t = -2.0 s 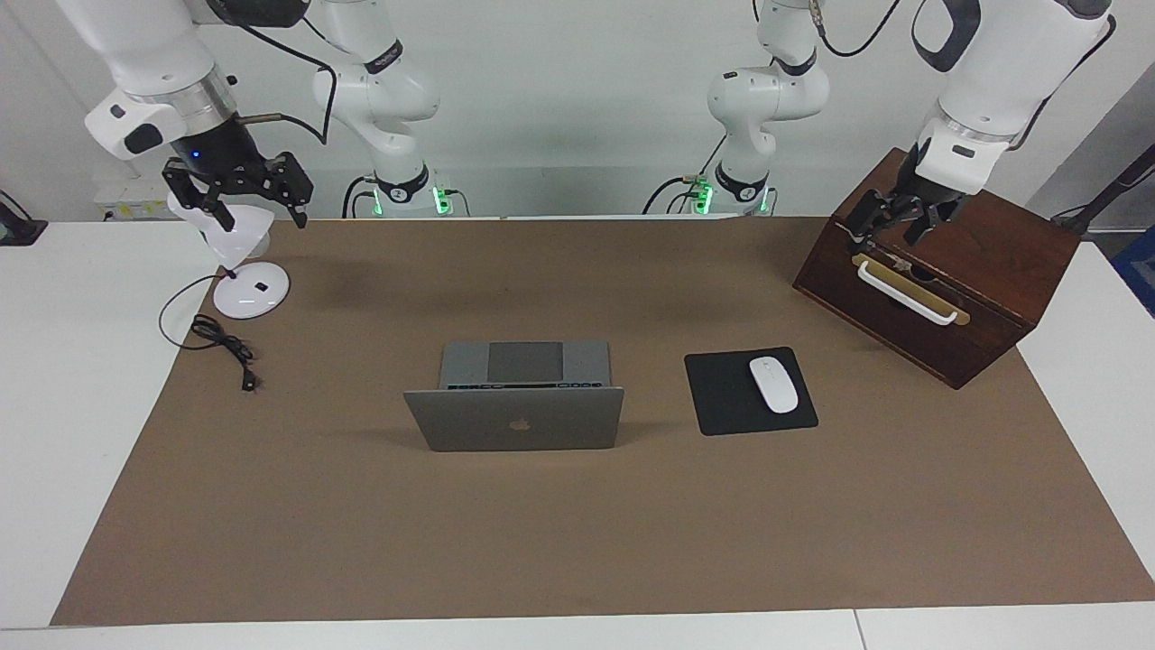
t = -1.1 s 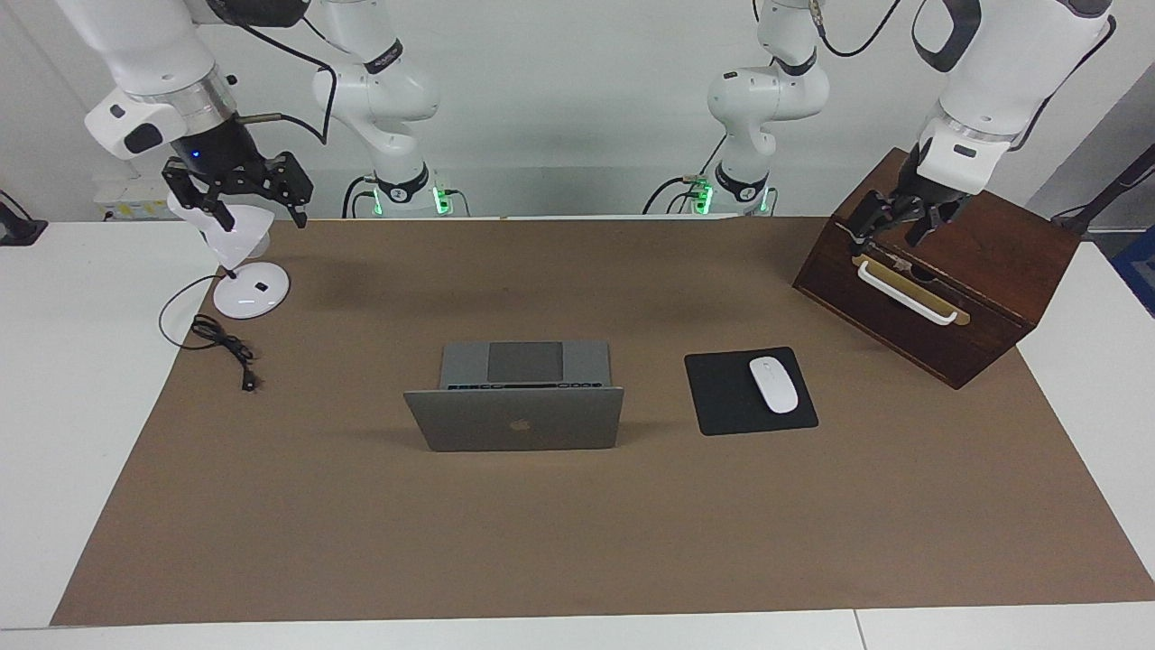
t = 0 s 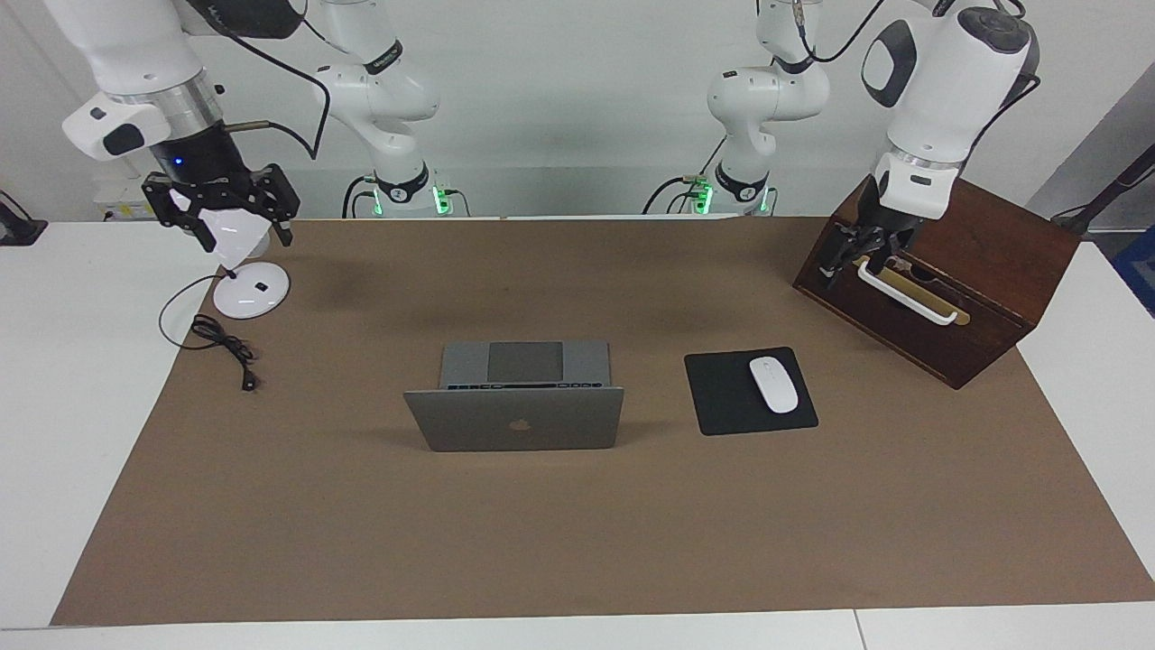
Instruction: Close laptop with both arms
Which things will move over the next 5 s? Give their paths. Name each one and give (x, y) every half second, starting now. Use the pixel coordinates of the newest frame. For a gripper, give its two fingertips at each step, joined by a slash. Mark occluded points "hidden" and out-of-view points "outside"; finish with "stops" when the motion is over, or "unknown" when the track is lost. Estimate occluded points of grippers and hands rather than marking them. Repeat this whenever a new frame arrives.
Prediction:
robot's left gripper: (828, 285)/(873, 269) (782, 302)/(805, 276) (739, 309)/(743, 274) (695, 319)/(681, 283) (669, 336)/(653, 317) (625, 342)/(624, 342) (619, 356)/(618, 356) (616, 358)/(616, 358) (603, 361)/(603, 360) stops
robot's right gripper: (214, 248)/(285, 243) (213, 305)/(276, 301) (249, 351)/(260, 350) (259, 387)/(260, 387) (303, 432)/(304, 432) (385, 440)/(386, 440) (447, 438)/(447, 438) (476, 435)/(476, 435) (498, 440)/(498, 440) stops

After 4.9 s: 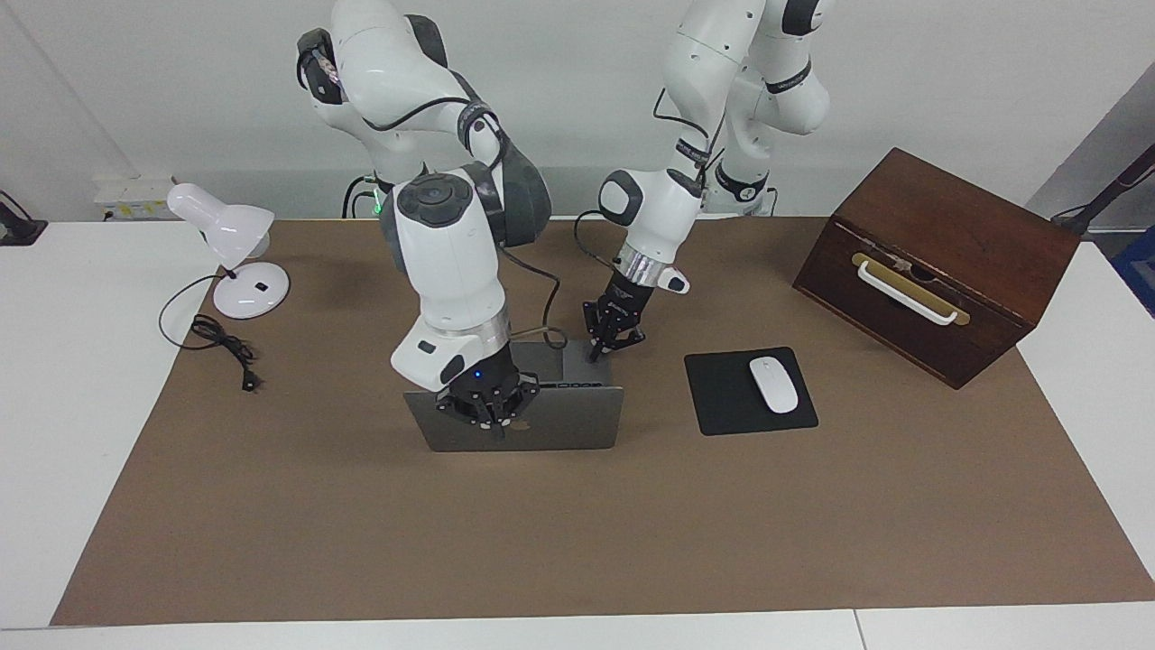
robot's right gripper: (497, 436)/(498, 436) (499, 421)/(499, 421) (501, 398)/(502, 398) (505, 384)/(506, 384) (510, 373)/(510, 373) (509, 366)/(510, 366) (507, 364)/(508, 364) (505, 360)/(505, 360) (502, 353)/(502, 353) stops

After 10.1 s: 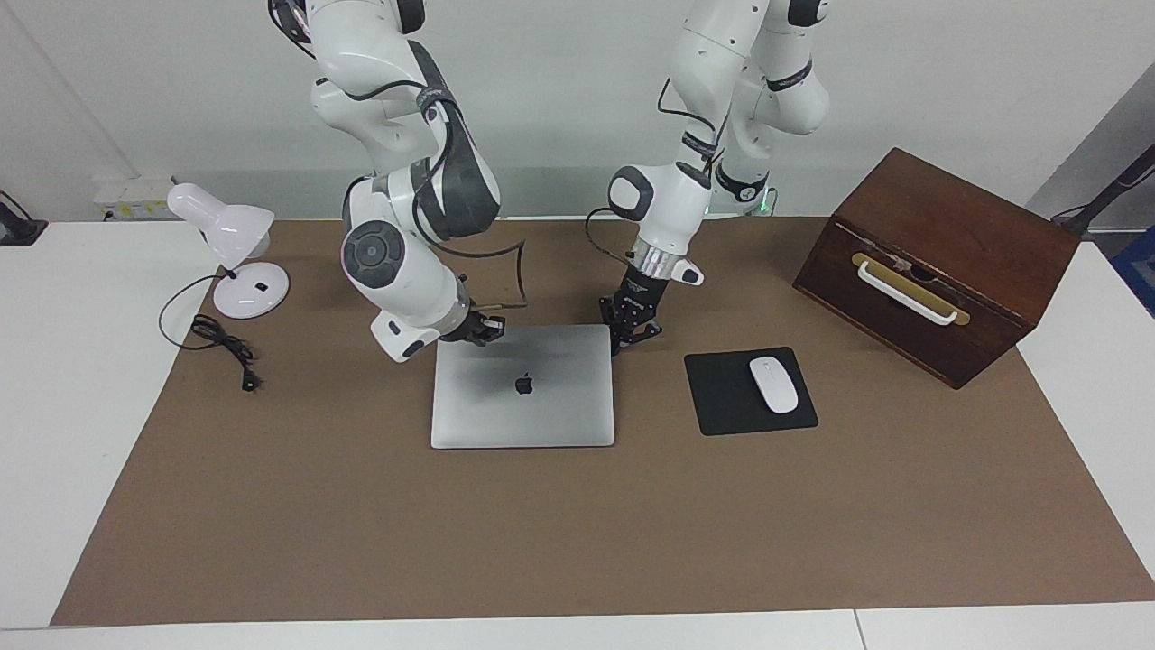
robot's left gripper: (615, 355)/(615, 355) (651, 366)/(650, 366) (708, 382)/(708, 382) (807, 408)/(807, 408) (871, 429)/(870, 429) (902, 442)/(902, 441) (923, 417)/(923, 417) (918, 364)/(925, 355) (891, 350)/(939, 331) stops
robot's right gripper: (481, 342)/(481, 342) (464, 341)/(465, 341) (429, 340)/(430, 340) (374, 338)/(387, 338) (285, 325)/(338, 323) (228, 306)/(297, 306) (197, 275)/(271, 273) (209, 245)/(282, 241) (202, 231)/(276, 229) (216, 240)/(284, 240) (220, 234)/(286, 235)

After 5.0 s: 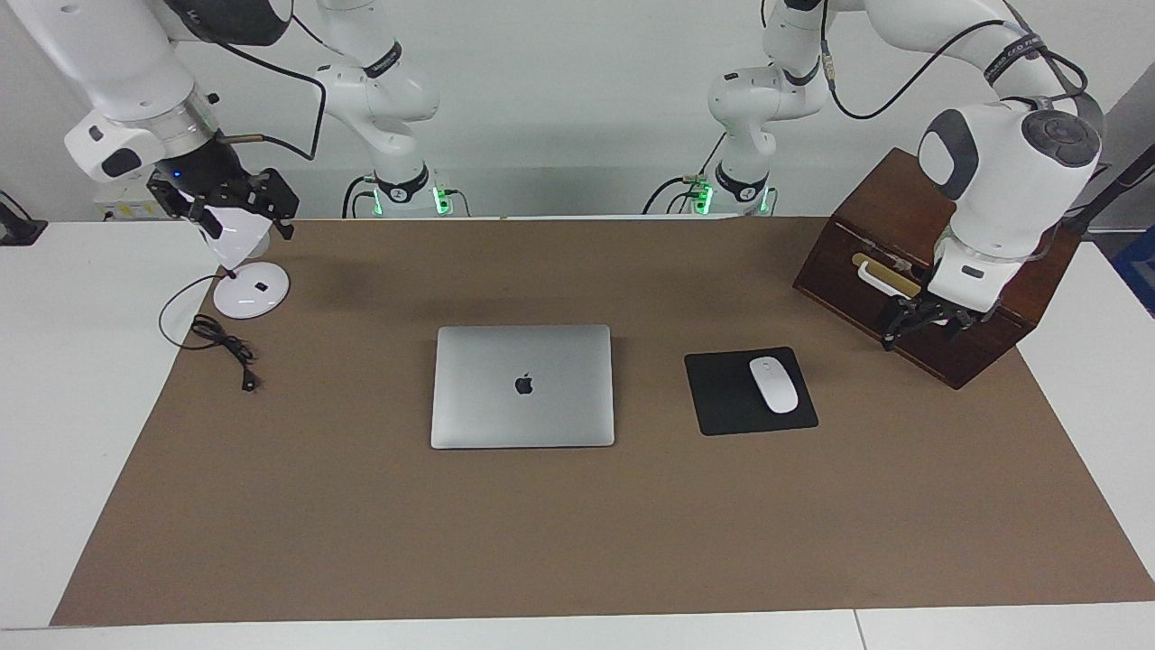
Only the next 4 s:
robot's left gripper: (891, 343)/(947, 333) (883, 299)/(940, 289) (862, 294)/(916, 283) (857, 291)/(910, 280) (885, 266)/(940, 257) (883, 250)/(942, 246) (866, 249)/(926, 243) (856, 249)/(917, 245) (856, 249)/(917, 245)

